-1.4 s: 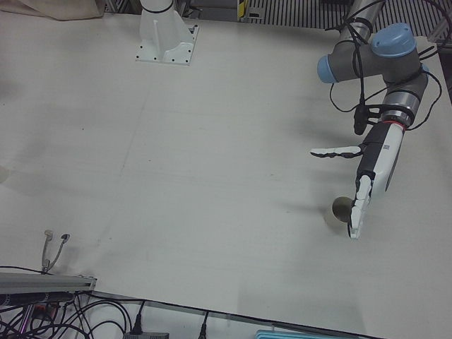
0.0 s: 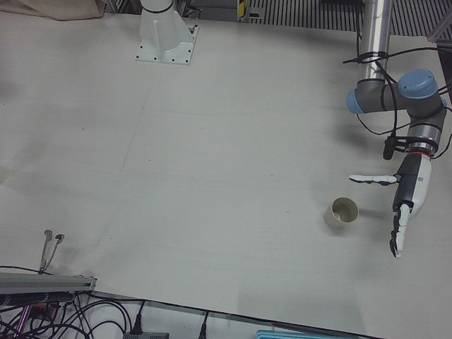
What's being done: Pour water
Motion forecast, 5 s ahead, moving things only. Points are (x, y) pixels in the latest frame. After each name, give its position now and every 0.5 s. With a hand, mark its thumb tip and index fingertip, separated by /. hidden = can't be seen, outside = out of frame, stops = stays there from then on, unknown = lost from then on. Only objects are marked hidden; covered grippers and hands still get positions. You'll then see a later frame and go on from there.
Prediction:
right robot hand: (350, 178)/(396, 256) (347, 180)/(390, 255) (345, 183)/(385, 255) (342, 185)/(379, 255) (337, 186)/(372, 257) (331, 187)/(365, 258) (326, 188)/(358, 259) (321, 189)/(350, 259) (321, 187)/(336, 239) (321, 184)/(323, 218) (319, 184)/(322, 218)

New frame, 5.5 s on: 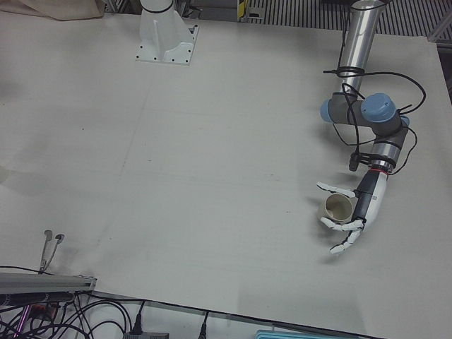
beige cup: (335, 209) (338, 207) (340, 206) (341, 205) (340, 205) (340, 204) (339, 203) (338, 199) (345, 199) stops
right robot hand: (317, 184)/(321, 219) (319, 183)/(324, 218) (320, 182)/(326, 216) (322, 181)/(328, 216) (324, 181)/(330, 216) (324, 180)/(330, 216) (322, 178)/(329, 214) (320, 175)/(326, 210) (325, 177)/(331, 210) stops

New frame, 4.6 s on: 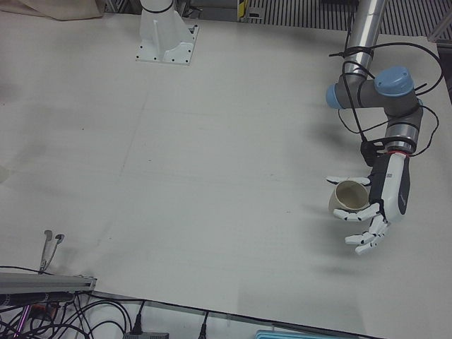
beige cup: (349, 198) (348, 198) (346, 197) (346, 196) (350, 196) (353, 196) (355, 195) (356, 195) (358, 195) stops
right robot hand: (326, 179)/(333, 211) (325, 177)/(332, 211) (324, 176)/(331, 210) (324, 175)/(331, 210) (327, 176)/(335, 210) (330, 176)/(339, 210) (331, 176)/(340, 209) (332, 175)/(342, 209) (334, 176)/(344, 209) stops

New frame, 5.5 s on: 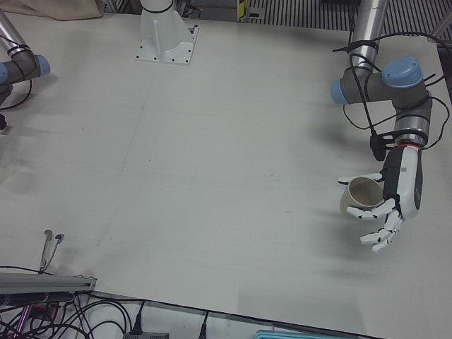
beige cup: (362, 196) (361, 196) (362, 196) (362, 196) (363, 196) (364, 196) (361, 197) (357, 197) (348, 194) (327, 184) (306, 174)
right robot hand: (338, 181)/(347, 209) (339, 183)/(347, 209) (339, 183)/(348, 209) (340, 184)/(349, 210) (340, 183)/(349, 209) (341, 182)/(349, 209) (339, 181)/(348, 208) (337, 180)/(345, 208) (330, 175)/(335, 203) (314, 166)/(311, 190) (297, 156)/(288, 177)

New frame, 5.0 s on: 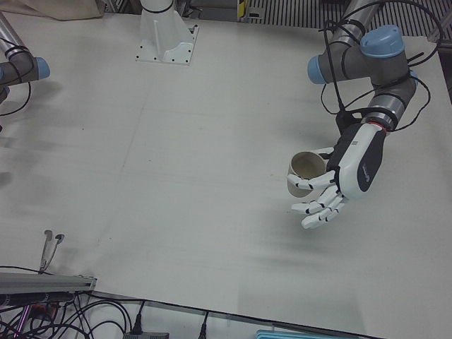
beige cup: (307, 174) (236, 156) (165, 139) (131, 126) (108, 115) (104, 108) (99, 101) (92, 95) (86, 90) (85, 95) (115, 121)
off-white cup: hidden hidden hidden hidden hidden hidden (4, 59) (13, 61) (21, 63) hidden hidden
right robot hand: (298, 156)/(288, 177) (225, 143)/(215, 158) (153, 130)/(142, 139) (119, 117)/(106, 125) (95, 107)/(81, 114) (91, 101)/(76, 107) (85, 95)/(71, 100) (78, 88)/(63, 93) (71, 83)/(56, 87) (70, 87)/(53, 91) (102, 113)/(88, 122)
left robot hand: outside outside outside outside outside outside (22, 62)/(2, 62) (35, 58)/(12, 61) (47, 55)/(22, 59) outside outside

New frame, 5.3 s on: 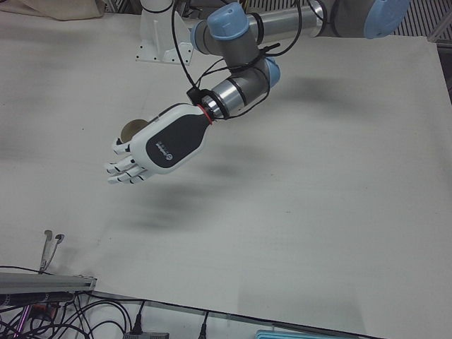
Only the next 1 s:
beige cup: (138, 140) (218, 174) (287, 204)
right robot hand: (126, 133)/(114, 144) (207, 159)/(199, 182) (276, 182)/(272, 215)

